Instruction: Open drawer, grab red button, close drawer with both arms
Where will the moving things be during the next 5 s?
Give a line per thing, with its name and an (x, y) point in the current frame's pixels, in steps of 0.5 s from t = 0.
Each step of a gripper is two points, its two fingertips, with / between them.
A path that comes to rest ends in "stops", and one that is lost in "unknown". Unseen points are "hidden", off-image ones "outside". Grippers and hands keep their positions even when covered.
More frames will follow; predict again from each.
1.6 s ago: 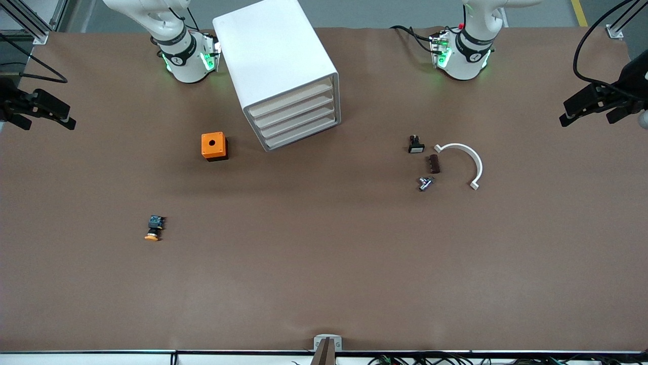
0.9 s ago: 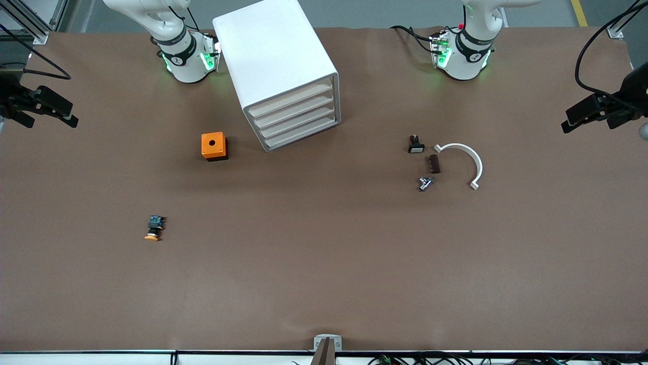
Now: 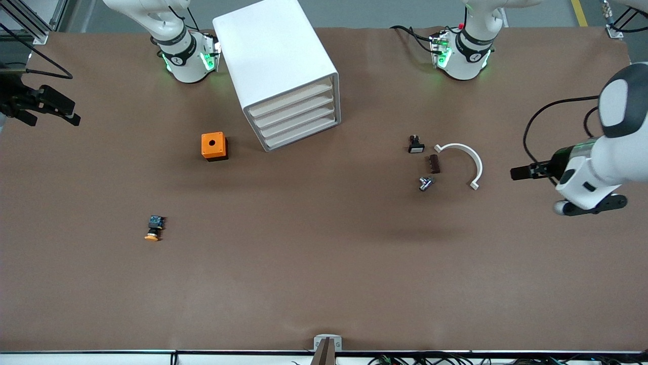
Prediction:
white drawer: (283, 83) (283, 83) (283, 83) (283, 83) (283, 83) (283, 83) (283, 83) (283, 83) (283, 83) (284, 86) (294, 106)
robot's left gripper: (510, 174)/(545, 168) (436, 180)/(465, 165) (377, 175)/(395, 151) (346, 163)/(352, 137) (329, 146)/(329, 124) (322, 125)/(322, 113) (321, 111)/(321, 100) (317, 101)/(316, 92) (314, 93)/(314, 90) (316, 97)/(315, 95) (327, 120)/(327, 118)

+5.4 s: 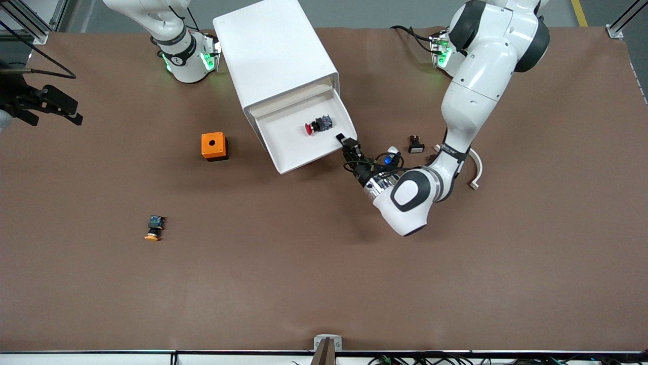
white drawer: (302, 122) (308, 135) stops
red push button: (319, 125) (325, 138) stops
robot's left gripper: (337, 136)/(337, 134) (345, 150)/(345, 148) (346, 170)/(349, 153) (351, 191)/(364, 164) (369, 203)/(388, 178) (387, 223)/(409, 202) (387, 229)/(411, 208) (394, 237)/(417, 216) stops
robot's right gripper: (39, 122)/(80, 122) (41, 121)/(82, 120) (50, 128)/(89, 127) (59, 140)/(97, 139) (63, 144)/(101, 144) (79, 140)/(116, 144) (98, 134)/(132, 144) (121, 129)/(154, 141) (144, 124)/(176, 139) (178, 120)/(208, 137) (213, 118)/(239, 139)

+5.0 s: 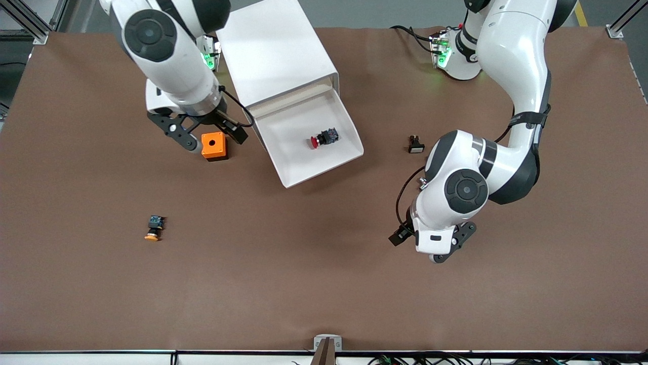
red push button: (325, 138) (325, 138) (325, 138) (325, 138) (325, 138) (325, 138) (325, 138) (325, 138) (325, 140) (324, 143) (314, 147)
robot's right gripper: (213, 118)/(240, 139) (258, 117)/(280, 139) (287, 119)/(305, 143) (304, 121)/(319, 145) (314, 122)/(328, 146) (318, 124)/(330, 148) (319, 126)/(331, 149) (322, 131)/(331, 150) (325, 132)/(333, 150) (328, 136)/(333, 147) (324, 138)/(329, 149)

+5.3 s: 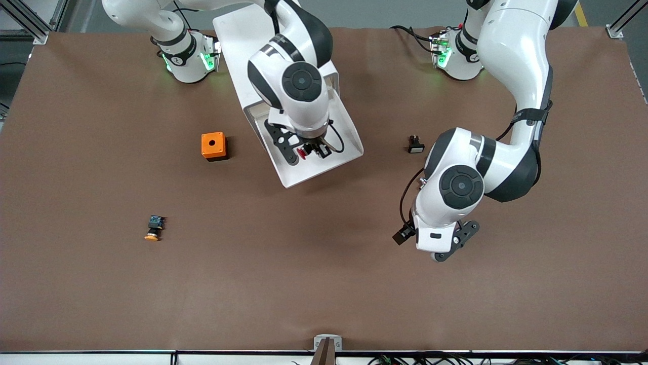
white drawer: (308, 135) (308, 135) (308, 135) (308, 135) (308, 135) (303, 127) (296, 115) (291, 103) (287, 91) (284, 85) (283, 83)
red push button: (308, 149) (270, 154) (237, 165) (216, 180) (198, 199) (190, 208) (191, 212) (188, 216) (185, 220) (183, 223) (183, 225)
robot's left gripper: (402, 235)/(425, 215) (380, 223)/(405, 205) (356, 211)/(381, 194) (338, 203)/(364, 188) (323, 191)/(349, 178) (306, 175)/(332, 163) (294, 162)/(320, 150) (285, 150)/(310, 138) (276, 136)/(301, 123) (272, 127)/(296, 113) (272, 126)/(295, 112)
robot's right gripper: (311, 139)/(319, 150) (271, 142)/(282, 151) (241, 152)/(253, 161) (217, 166)/(230, 173) (198, 189)/(210, 194) (185, 201)/(197, 204) (190, 205)/(202, 208) (186, 210)/(197, 213) (182, 216)/(193, 218) (180, 217)/(191, 220) (181, 221)/(192, 224)

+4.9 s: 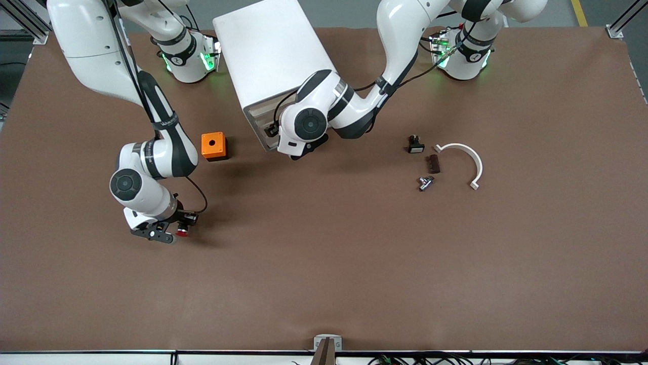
robot's left gripper: (272, 126)/(295, 111) (275, 137)/(298, 121) (307, 165)/(331, 144) (408, 151)/(439, 134) (526, 129)/(562, 121) (551, 119)/(590, 115) (539, 124)/(575, 120) (549, 128)/(587, 126) (564, 118)/(606, 115) (558, 131)/(599, 128) (556, 136)/(596, 133)
robot's right gripper: (181, 220)/(191, 223) (181, 222)/(192, 225) (181, 223)/(193, 226) (173, 222)/(198, 228) (174, 221)/(199, 227) (171, 219)/(196, 225) (158, 211)/(185, 216) (124, 199)/(154, 202) (99, 174)/(131, 177) (78, 151)/(113, 153) (54, 137)/(92, 138)

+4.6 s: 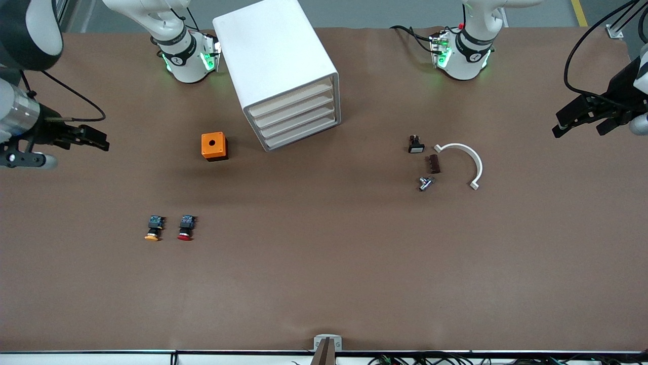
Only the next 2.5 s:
robot's right gripper: (71, 146)/(107, 148) (51, 137)/(90, 138) (42, 138)/(81, 140) (39, 140)/(79, 142) (36, 133)/(77, 134) (39, 126)/(80, 127)

